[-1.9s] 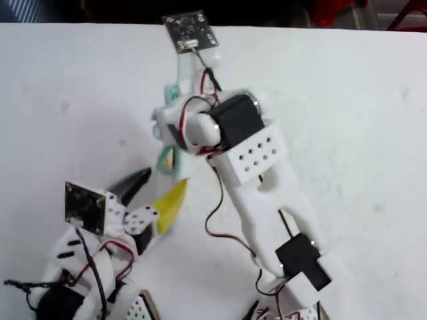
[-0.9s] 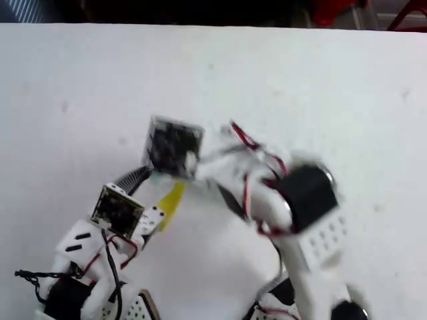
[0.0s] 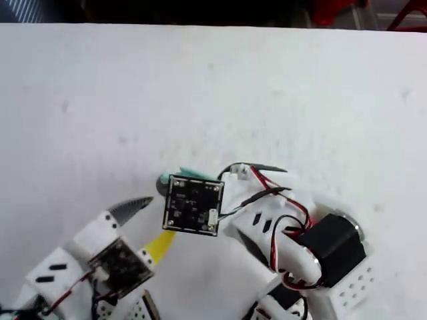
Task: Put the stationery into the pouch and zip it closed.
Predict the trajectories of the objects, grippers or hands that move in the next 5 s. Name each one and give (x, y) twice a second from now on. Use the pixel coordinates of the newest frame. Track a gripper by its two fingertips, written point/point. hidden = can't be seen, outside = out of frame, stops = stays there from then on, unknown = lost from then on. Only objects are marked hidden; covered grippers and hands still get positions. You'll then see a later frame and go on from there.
clear pouch with teal trim: (216, 196) (213, 197) (213, 200) (213, 202) (218, 193) (218, 189) (217, 184) stops
left gripper: (153, 197)/(179, 223) (169, 184)/(190, 215) (166, 180)/(187, 209) (165, 180)/(186, 205) (175, 199)/(190, 211) (177, 196)/(192, 209) (180, 192)/(193, 206) stops
right gripper: (200, 190)/(203, 184) (198, 191)/(201, 185) (198, 198)/(199, 191) (197, 203)/(197, 196) (194, 203)/(192, 194) (201, 197)/(211, 169) (207, 191)/(230, 144) (167, 211)/(182, 164) (166, 218)/(177, 175) (165, 212)/(170, 187) (168, 198)/(174, 182)

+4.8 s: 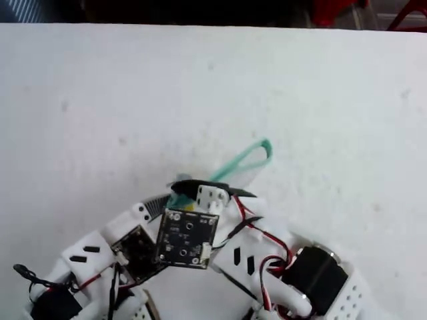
clear pouch with teal trim: (218, 185) (216, 184) (216, 184) (216, 184) (216, 184) (215, 182) stops
left gripper: (179, 192)/(193, 204) (181, 193)/(190, 205) (181, 194)/(190, 206) (181, 194)/(191, 207) (181, 194)/(194, 211) (181, 194)/(195, 212) (181, 193)/(192, 202) (180, 192)/(193, 200) (180, 193)/(191, 202) (178, 193)/(190, 203) (182, 195)/(193, 205)
right gripper: (164, 209)/(171, 186) (174, 183)/(179, 175) (181, 183)/(187, 174) (186, 189)/(193, 176) (181, 187)/(187, 179) (180, 187)/(185, 180) (191, 174)/(198, 167) (193, 166)/(207, 154) (182, 165)/(209, 147) (175, 165)/(205, 144) (187, 179)/(213, 162)

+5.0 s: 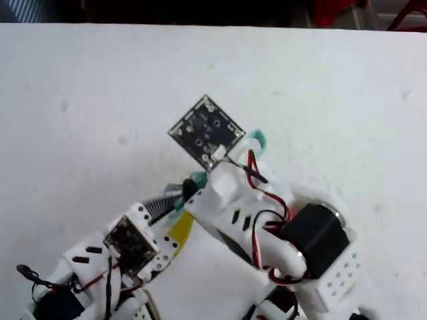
clear pouch with teal trim: (213, 181) (175, 160) (162, 164) (150, 167) (141, 170) (143, 170) (145, 170) (178, 165) (183, 168) (180, 170) (170, 164)
left gripper: (182, 195)/(193, 205) (151, 164)/(163, 171) (162, 175)/(173, 183) (174, 185)/(183, 194) (183, 194)/(191, 204) (186, 191)/(191, 203) (189, 189)/(191, 201) (176, 168)/(184, 176) (173, 168)/(184, 175) (163, 168)/(181, 185) (151, 170)/(167, 175)
right gripper: (187, 179)/(213, 162) (207, 160)/(237, 144) (184, 154)/(206, 142) (161, 148)/(175, 141) (145, 143)/(153, 139) (158, 139)/(165, 135) (171, 135)/(177, 131) (190, 124)/(198, 120) (178, 128)/(187, 124) (159, 135)/(168, 131) (157, 109)/(167, 105)

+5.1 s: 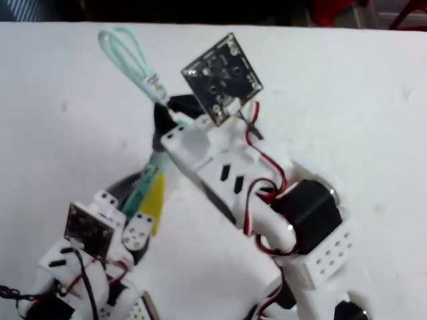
clear pouch with teal trim: (168, 163) (171, 162) (172, 161) (174, 159) (175, 158) (177, 156) (180, 157) (182, 157) (177, 156) stops
right gripper: (157, 103)/(167, 98) (173, 89)/(184, 86) (181, 80)/(191, 79) (197, 73)/(206, 72) (215, 63)/(224, 63) (256, 54)/(266, 55) (276, 49)/(286, 51) (288, 47)/(298, 49) (278, 70)/(313, 73) (219, 112)/(263, 108) (178, 121)/(224, 124)

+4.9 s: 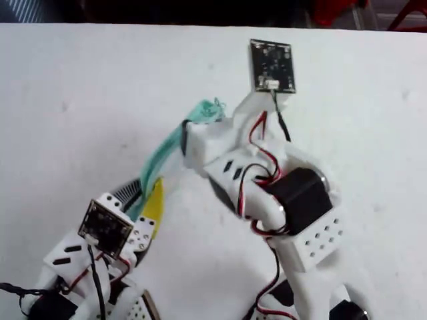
clear pouch with teal trim: (175, 155) (173, 155) (173, 156) (166, 158) (210, 127) (157, 127) (186, 141) (215, 155) (220, 154) (224, 155) (223, 160)
left gripper: (146, 177)/(161, 177) (146, 177)/(161, 177) (147, 177)/(161, 178) (158, 177)/(190, 193) (98, 163)/(144, 169) (58, 148)/(96, 135) (66, 147)/(104, 136) (75, 147)/(112, 137) stops
right gripper: (185, 121)/(230, 123) (151, 123)/(197, 128) (168, 130)/(191, 135) (171, 128)/(180, 129) (219, 90)/(227, 91) (171, 95)/(179, 95) (217, 113)/(224, 114) (263, 131)/(270, 133) (267, 129)/(274, 132) (271, 129)/(278, 132) (274, 134)/(282, 136)

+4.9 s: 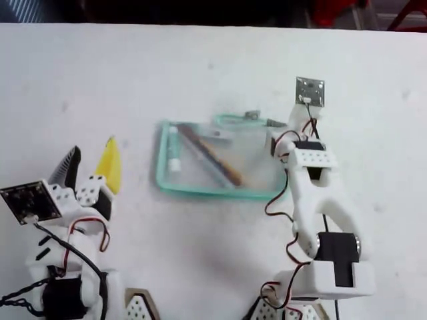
left gripper: (76, 145)/(113, 136) (78, 145)/(115, 136) (81, 145)/(116, 136) (83, 145)/(118, 137) (73, 145)/(78, 146) (49, 189)/(53, 190) (25, 250)/(29, 252) (42, 232)/(46, 234) (88, 167)/(92, 168) (107, 176)/(111, 177) (125, 186)/(130, 187)
right gripper: (273, 135)/(281, 136) (278, 134)/(287, 135) (283, 133)/(294, 135) (288, 132)/(300, 134) (306, 109)/(314, 111) (324, 168)/(332, 167) (339, 259)/(347, 256) (321, 239)/(327, 236) (280, 167)/(286, 165) (275, 171)/(280, 170) (270, 175)/(275, 175)

